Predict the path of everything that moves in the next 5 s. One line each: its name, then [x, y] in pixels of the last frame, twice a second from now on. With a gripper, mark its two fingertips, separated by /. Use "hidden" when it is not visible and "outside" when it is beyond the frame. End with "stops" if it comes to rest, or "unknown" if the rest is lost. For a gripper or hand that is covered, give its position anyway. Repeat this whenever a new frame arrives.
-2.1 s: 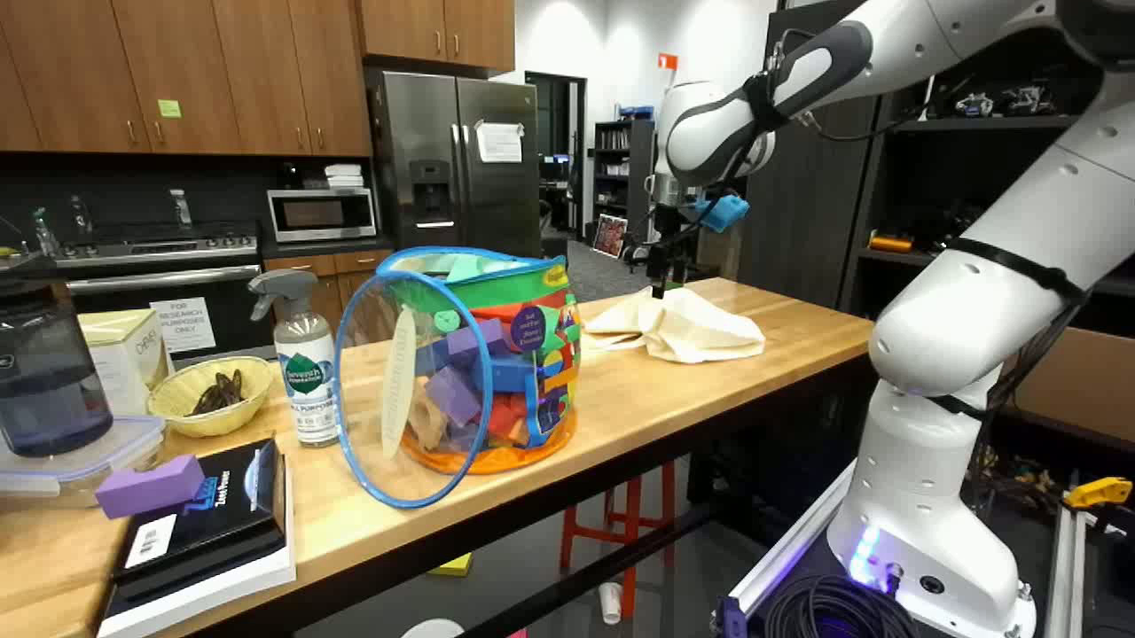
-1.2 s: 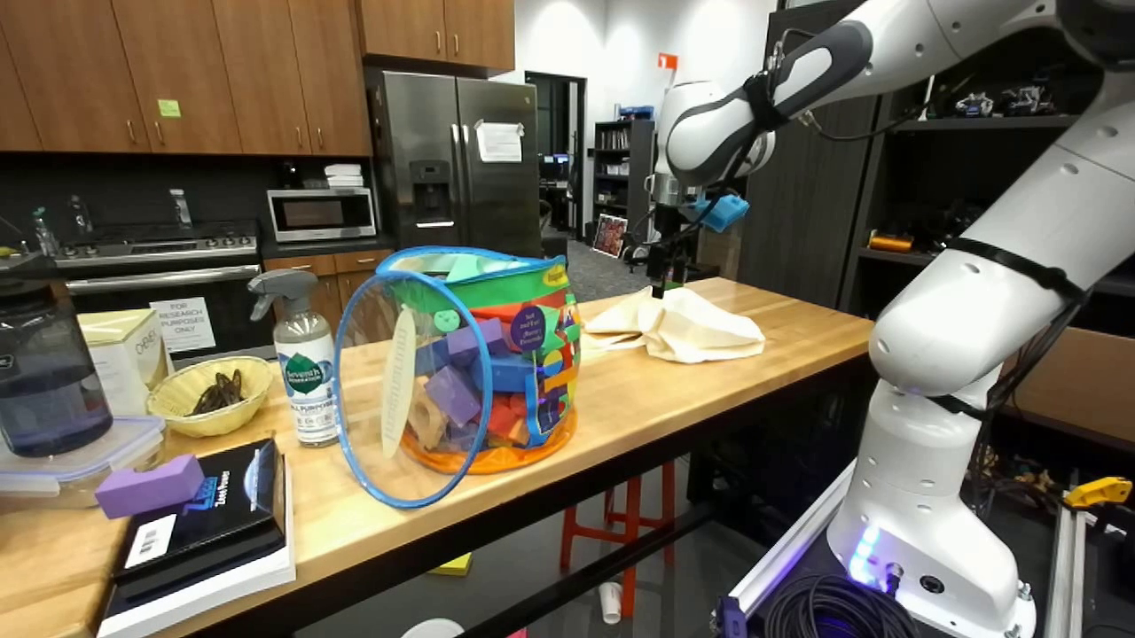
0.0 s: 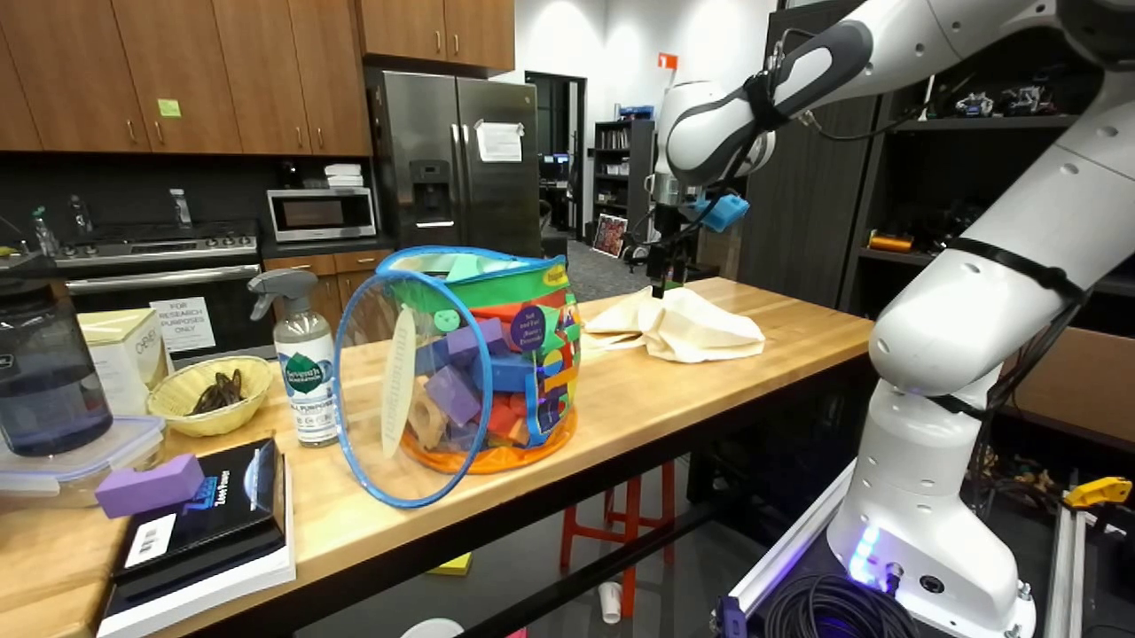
gripper: [676, 283]/[658, 298] [676, 283]/[658, 298] [676, 283]/[658, 298] [675, 279]/[657, 294] [680, 268]/[659, 281] [700, 277]/[677, 293] [717, 274]/[700, 294] [705, 295]/[688, 314] [693, 299]/[675, 317] [680, 293]/[662, 313] [666, 303]/[650, 325]

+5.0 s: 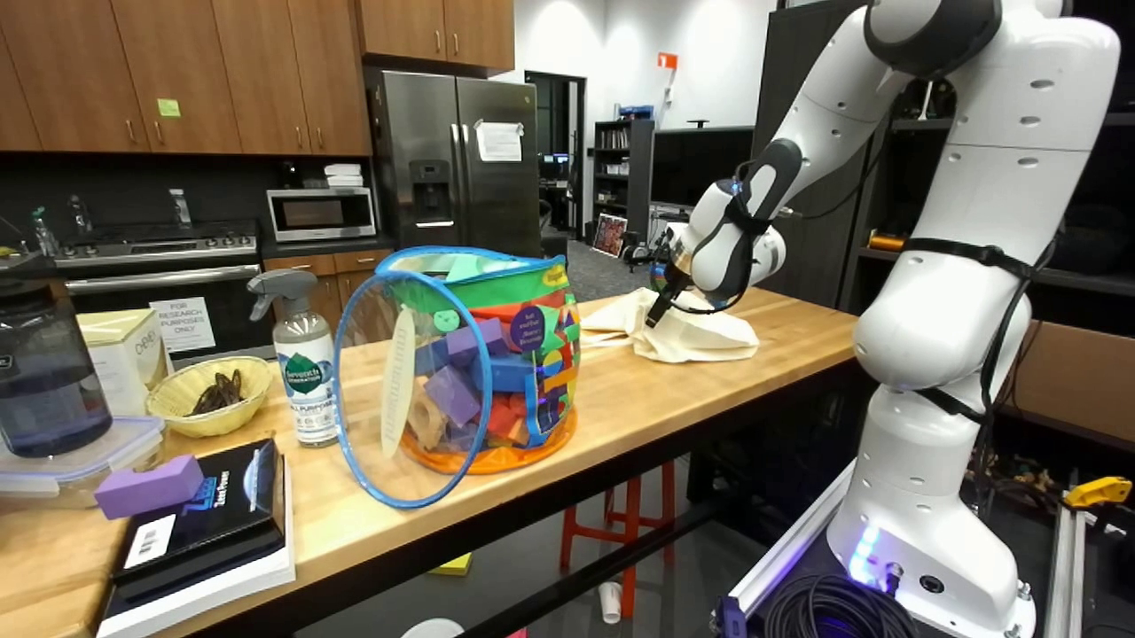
cream canvas tote bag: [674, 328] [671, 326] [670, 321] [666, 313] [651, 306] [627, 303] [615, 301] [618, 298] [643, 293] [672, 287] [701, 284]
gripper: [666, 303]/[650, 325] [661, 316]/[654, 328] [659, 311]/[659, 311] [674, 286]/[674, 287] [652, 275]/[652, 276] [618, 269]/[617, 269] [603, 263]/[602, 263] [613, 257]/[613, 258] [644, 252]/[644, 252] [679, 244]/[678, 244] [710, 238]/[709, 238]

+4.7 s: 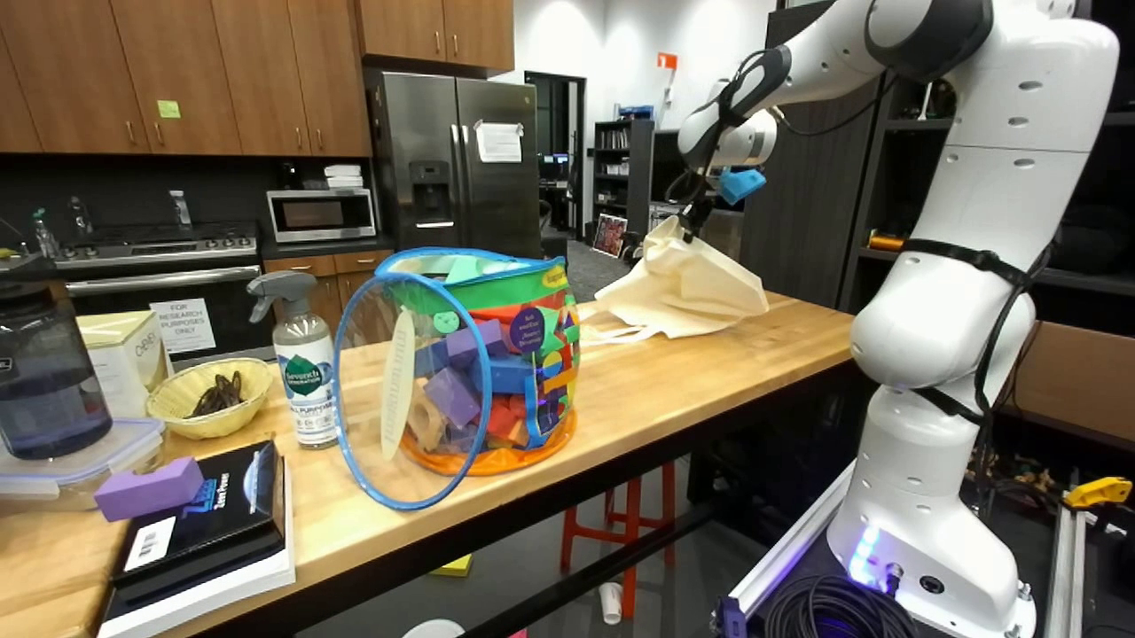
cream canvas tote bag: [681, 285] [711, 284] [715, 300] [718, 318] [710, 328] [670, 313] [631, 299] [599, 279] [583, 247] [566, 217] [543, 192]
gripper: [689, 240]/[688, 241] [719, 240]/[718, 240] [744, 262]/[743, 262] [735, 293]/[734, 294] [690, 298]/[689, 299] [641, 294]/[641, 295] [619, 262]/[619, 263] [598, 220]/[597, 221] [583, 188]/[583, 188] [567, 153]/[566, 153] [534, 121]/[533, 121]

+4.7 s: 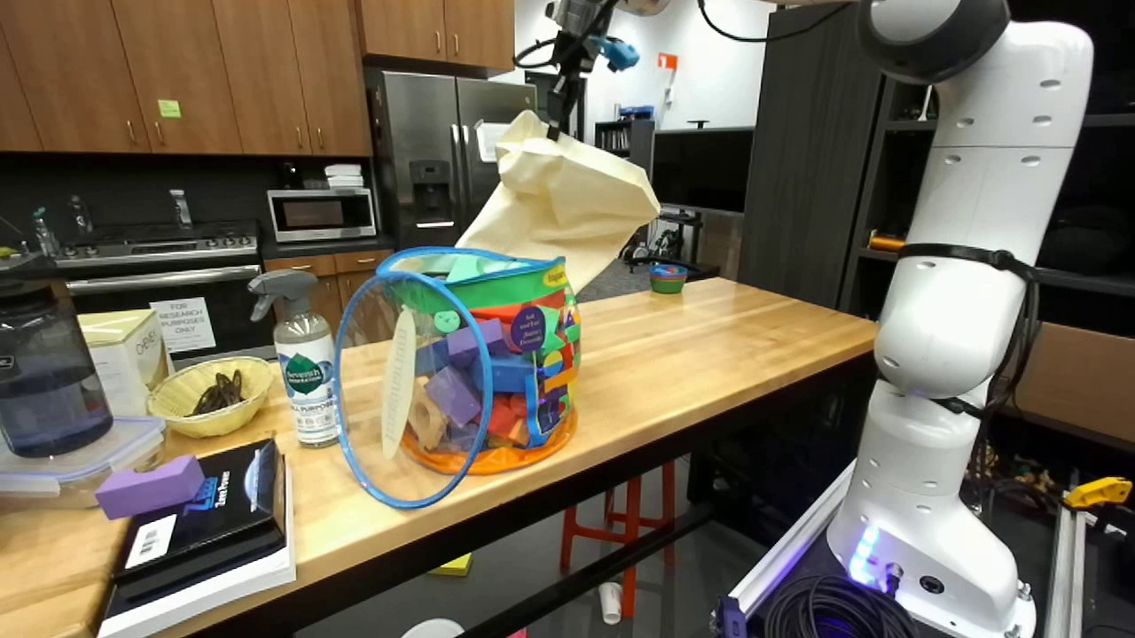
cream canvas tote bag: [557, 204] [530, 181] [504, 159] [502, 141] [497, 182] [502, 243] stops
gripper: [553, 139]/[553, 139] [518, 105]/[518, 105] [502, 79]/[501, 79] [503, 45]/[503, 46] [472, 116]/[473, 117] [485, 220]/[486, 221] [502, 230]/[508, 236] [502, 231]/[509, 237] [503, 231]/[509, 237] [502, 231]/[512, 240] [509, 239]/[509, 240]

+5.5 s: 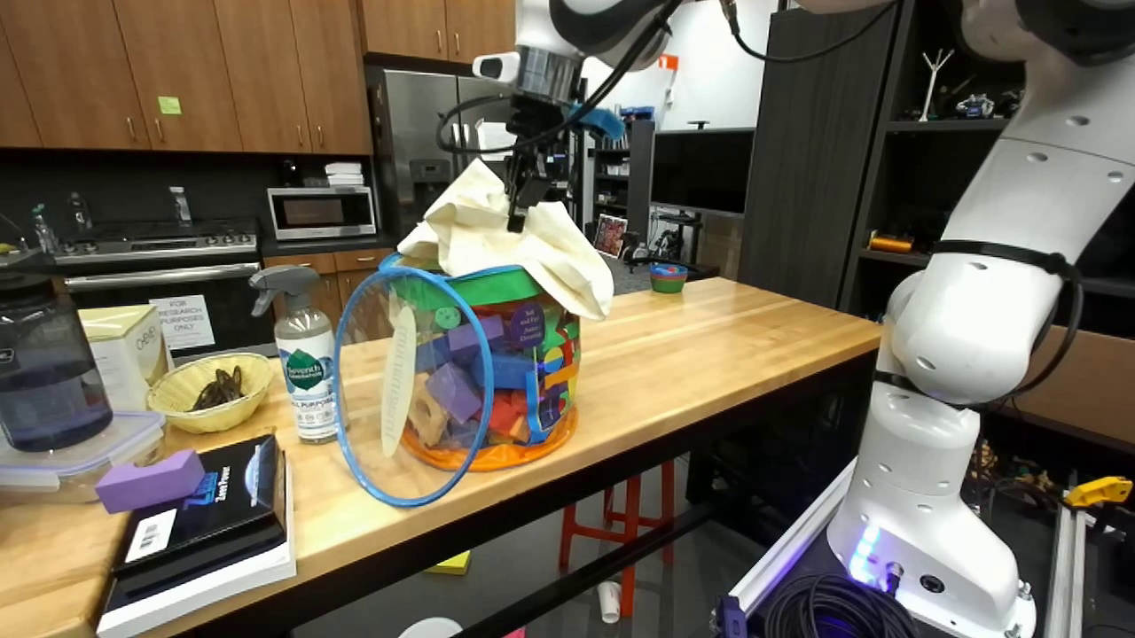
cream canvas tote bag: [507, 239] [503, 216] [514, 190] [526, 171] [549, 171] [586, 175] [633, 182] [631, 192] [622, 196] [632, 215] [680, 250]
gripper: [513, 233]/[513, 234] [517, 184]/[517, 184] [521, 137]/[521, 137] [538, 110]/[538, 110] [565, 103]/[565, 103] [597, 99]/[597, 99] [624, 99]/[623, 99] [625, 103]/[625, 103] [600, 100]/[600, 100] [618, 118]/[618, 119] [684, 164]/[684, 164]

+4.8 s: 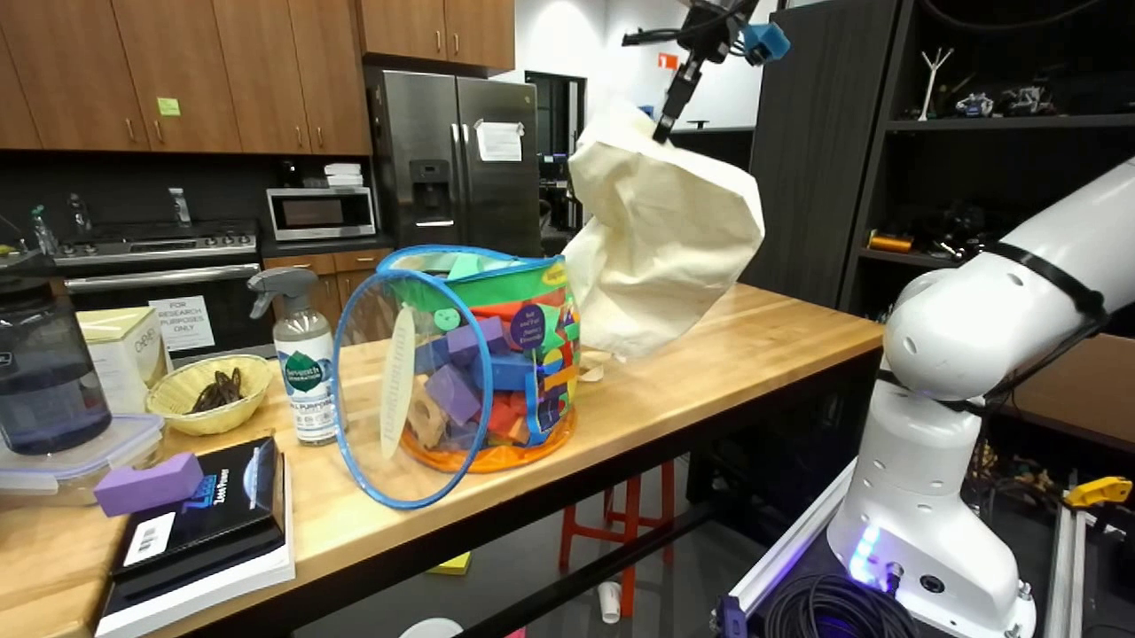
cream canvas tote bag: [660, 236] [710, 272] [722, 289] [692, 290] [667, 282] [655, 278] [647, 313] [650, 352] stops
gripper: [657, 144]/[657, 144] [718, 193]/[718, 193] [732, 216]/[732, 216] [689, 220]/[688, 220] [664, 214]/[664, 214] [650, 211]/[650, 211] [651, 212]/[648, 214] [651, 212]/[648, 214] [659, 222]/[651, 225] [663, 224]/[645, 226] [643, 237]/[622, 234]

